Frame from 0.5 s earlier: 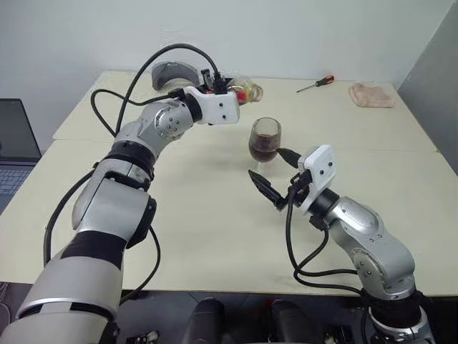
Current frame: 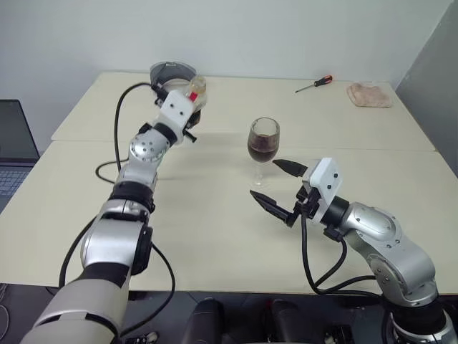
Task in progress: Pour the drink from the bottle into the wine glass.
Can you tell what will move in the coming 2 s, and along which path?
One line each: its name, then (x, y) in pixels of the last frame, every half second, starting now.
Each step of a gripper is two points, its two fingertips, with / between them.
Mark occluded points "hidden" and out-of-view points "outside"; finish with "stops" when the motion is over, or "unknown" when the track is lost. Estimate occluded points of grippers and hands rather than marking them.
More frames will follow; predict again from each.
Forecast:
clear plastic cola bottle: (191, 105) (154, 144) stops
left gripper: (180, 97)/(200, 110) (146, 143)/(165, 142) (144, 143)/(167, 143) (137, 156)/(170, 157) (133, 177)/(168, 178)
right gripper: (250, 191)/(273, 161) (239, 201)/(257, 168) (235, 201)/(252, 168) (259, 195)/(281, 170) (301, 184)/(330, 172)

